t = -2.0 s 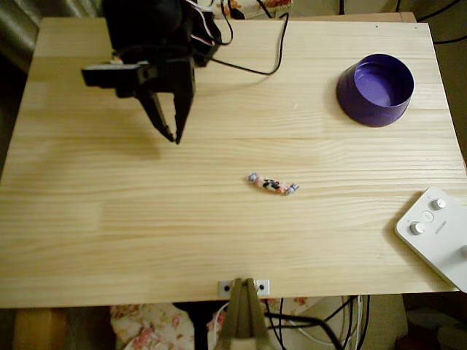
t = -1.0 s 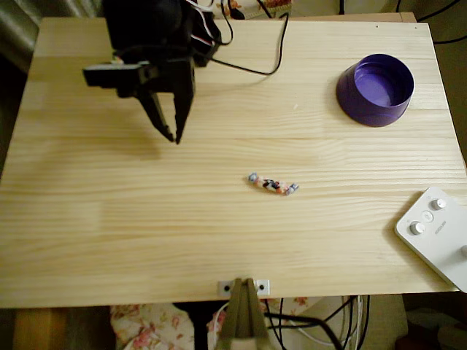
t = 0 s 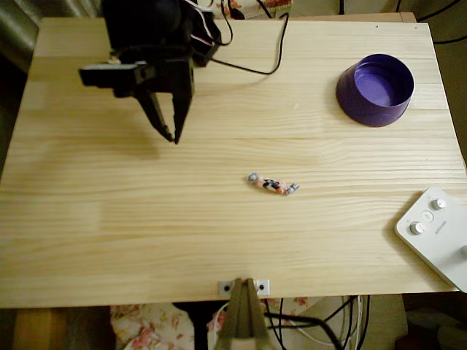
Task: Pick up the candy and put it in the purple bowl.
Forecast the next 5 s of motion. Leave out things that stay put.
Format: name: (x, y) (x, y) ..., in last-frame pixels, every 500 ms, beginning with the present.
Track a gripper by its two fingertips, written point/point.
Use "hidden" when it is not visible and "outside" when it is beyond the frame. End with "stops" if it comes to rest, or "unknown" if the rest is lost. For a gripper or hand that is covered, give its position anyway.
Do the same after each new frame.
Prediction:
gripper: (176, 143)/(176, 143) (178, 143)/(177, 143) (179, 143)/(178, 143) (187, 144)/(186, 144) (197, 142)/(197, 142) (207, 155)/(206, 155) (258, 149)/(255, 154) (267, 167)/(260, 186) (273, 172)/(268, 192) (275, 175)/(271, 191) (276, 177)/(271, 190)

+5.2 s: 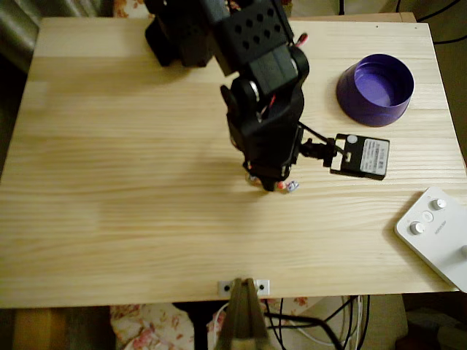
wrapped candy: (273, 183) (273, 175) (271, 148) (289, 103) (337, 64) (393, 49) (405, 53) (407, 67) (397, 90) stops
gripper: (278, 177)/(274, 188) (277, 180)/(275, 186) (270, 151)/(265, 157) (287, 107)/(281, 112) (337, 68)/(332, 74) (404, 52)/(399, 59) (417, 42)/(415, 49) (417, 63)/(412, 76) (401, 75)/(400, 76) (348, 104)/(348, 104) (253, 136)/(253, 136)

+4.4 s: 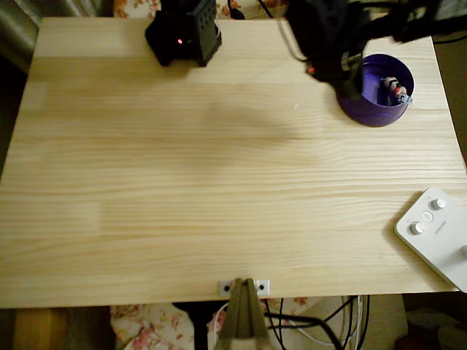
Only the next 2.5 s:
gripper: (359, 100)/(359, 100) (273, 130)/(273, 130) (183, 149)/(183, 149) (170, 140)/(170, 140) stops

